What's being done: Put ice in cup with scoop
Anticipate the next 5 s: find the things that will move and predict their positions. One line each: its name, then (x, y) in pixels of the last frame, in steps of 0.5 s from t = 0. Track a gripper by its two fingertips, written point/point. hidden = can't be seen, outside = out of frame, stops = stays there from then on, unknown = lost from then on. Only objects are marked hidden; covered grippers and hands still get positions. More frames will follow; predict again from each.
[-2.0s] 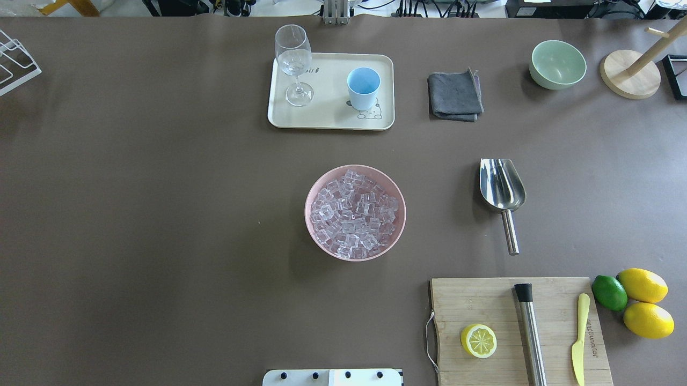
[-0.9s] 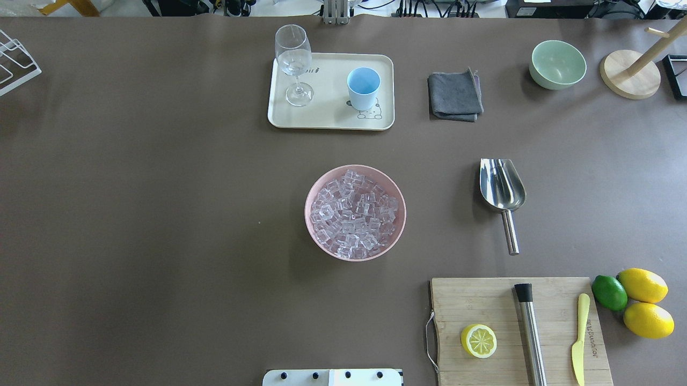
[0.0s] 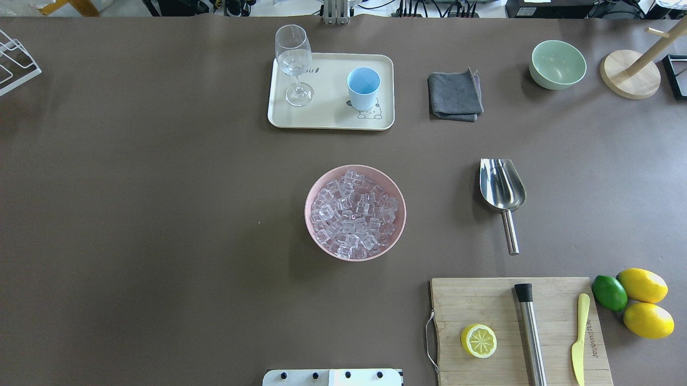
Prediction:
robot's left gripper: outside outside outside/(13, 152) (86, 160)/(109, 182) (141, 166)/(157, 194) (178, 161)/(192, 193) (210, 151)/(216, 188) (249, 169)/(249, 210) (272, 183)/(270, 224) (279, 195)/(276, 235) (283, 196)/(279, 236)
robot's right gripper: outside outside (642, 175)/outside (549, 201)/(592, 203) (502, 225)/(543, 226) (494, 238)/(535, 238) (491, 241)/(532, 241) (488, 241)/(528, 241) (488, 244)/(527, 244) (489, 251)/(528, 251) (493, 248)/(531, 248)

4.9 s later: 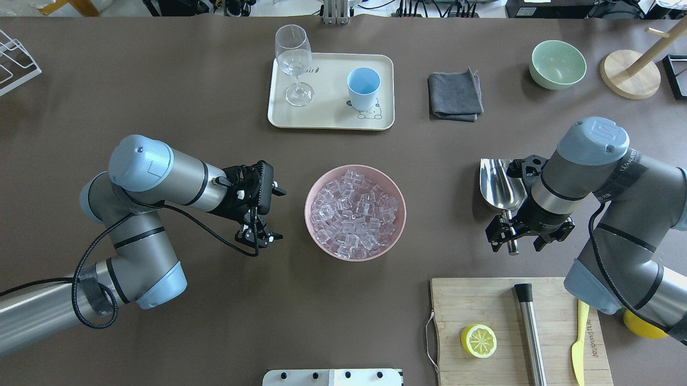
metal scoop: (503, 196) (503, 196) (503, 196) (503, 196) (503, 196) (503, 196) (503, 196) (505, 196) (508, 196) (508, 193) (530, 149)
robot's left gripper: (282, 197)/(278, 237) (286, 192)/(282, 232) (293, 192)/(291, 231) (294, 196)/(292, 235) (292, 193)/(290, 232) (276, 172)/(275, 212) (277, 169)/(276, 209) (280, 167)/(279, 208) (279, 162)/(279, 204) (278, 167)/(277, 208) (280, 173)/(279, 213)
robot's right gripper: (494, 249)/(533, 248) (487, 243)/(524, 242) (490, 239)/(526, 239) (494, 238)/(524, 239) (496, 237)/(522, 238) (497, 230)/(523, 232) (496, 233)/(522, 235) (498, 239)/(524, 241) (506, 243)/(517, 244) (507, 242)/(517, 242) (547, 202)/(557, 199)

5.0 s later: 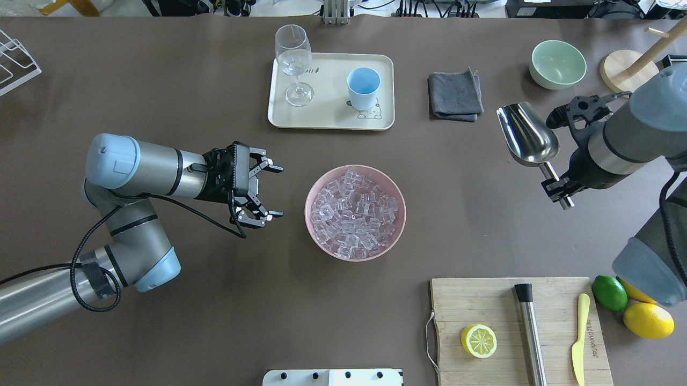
metal scoop: (532, 145) (554, 129) (553, 144) (560, 149) (553, 156) (507, 177) hidden hidden hidden hidden hidden
robot's left gripper: (280, 174)/(279, 214) (286, 189)/(282, 229) (286, 194)/(283, 234) (286, 196)/(283, 235) stops
robot's right gripper: (552, 198)/(562, 194) (592, 177)/(602, 171) (605, 183)/(610, 174) (635, 189)/(640, 180) (630, 180)/(634, 169) (581, 196)/(583, 184) (530, 209)/(533, 198) (499, 225)/(504, 215) (479, 235)/(486, 225) (464, 240)/(471, 230) (460, 249)/(467, 239)

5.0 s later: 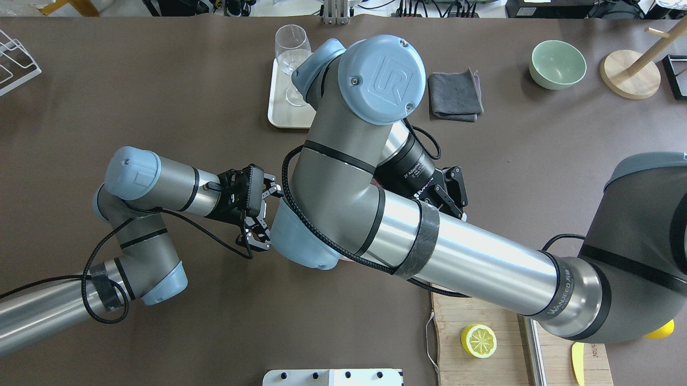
robot's right gripper: (460, 250)/(467, 240) (457, 258)/(464, 247) (456, 260)/(462, 250) (452, 256)/(458, 246) (446, 252)/(452, 243) (438, 247)/(444, 237) (439, 245)/(444, 236) (454, 250)/(459, 240) (454, 248)/(458, 238) (446, 244)/(450, 235) (445, 243)/(448, 233)

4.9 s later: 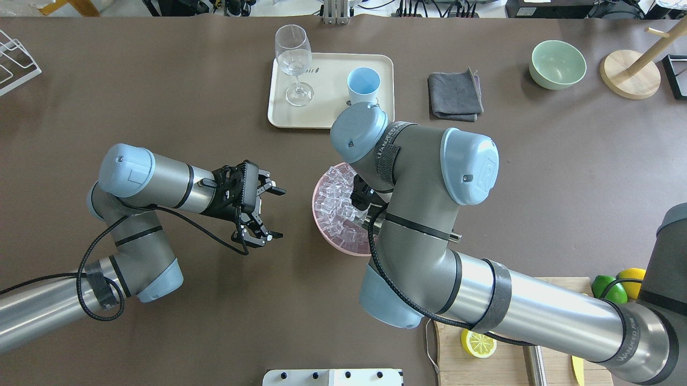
metal scoop: (386, 220) (387, 221) (387, 222) (389, 222) (393, 220) (395, 214) (399, 196) (400, 162) (388, 127) (379, 108) (381, 102)
clear ice cube: (343, 209) (344, 210) (345, 211) (346, 211) (348, 211) (344, 203) (350, 182) (362, 144) (363, 110) hidden hidden
robot's left gripper: (283, 196)/(279, 235) (283, 195)/(279, 234) (283, 191)/(280, 230) (286, 189)/(283, 228) (286, 185)/(283, 225) (279, 178)/(277, 218) (258, 174)/(257, 213) (236, 169)/(236, 210) (210, 167)/(212, 207) (151, 152)/(159, 192) (70, 137)/(88, 173)
robot's right gripper: (443, 243)/(447, 233) (447, 243)/(450, 234) (447, 244)/(450, 234) (448, 245)/(451, 235) (454, 248)/(457, 238) (455, 248)/(457, 237) (457, 234)/(461, 224) (449, 210)/(456, 201) (429, 177)/(437, 171) (404, 153)/(413, 148) (411, 147)/(421, 143)

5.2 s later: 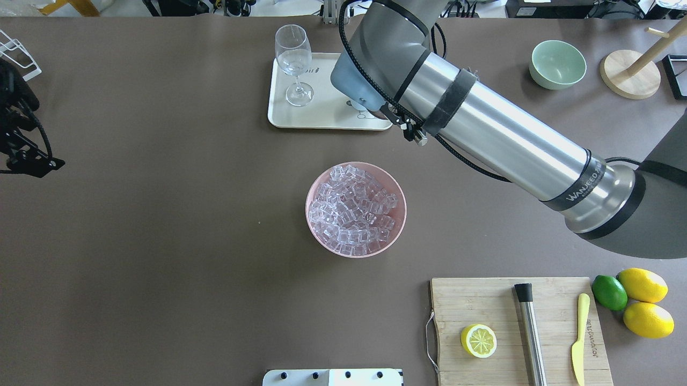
metal scoop: (383, 100) (386, 95) (385, 95) (380, 99) (376, 103) (375, 99) (377, 99) (384, 102) (394, 105) (464, 133) (499, 129)
robot's left gripper: (41, 130)/(64, 165) outside/(21, 155) outside outside outside outside outside outside outside outside outside
robot's right gripper: (409, 140)/(419, 136) (408, 127)/(419, 123) (404, 128)/(415, 126) (397, 133)/(408, 130) (395, 136)/(406, 133) (393, 132)/(404, 130) (398, 132)/(409, 129) (406, 135)/(416, 132) (432, 146)/(442, 141) (505, 184)/(514, 179) (532, 190)/(543, 186)

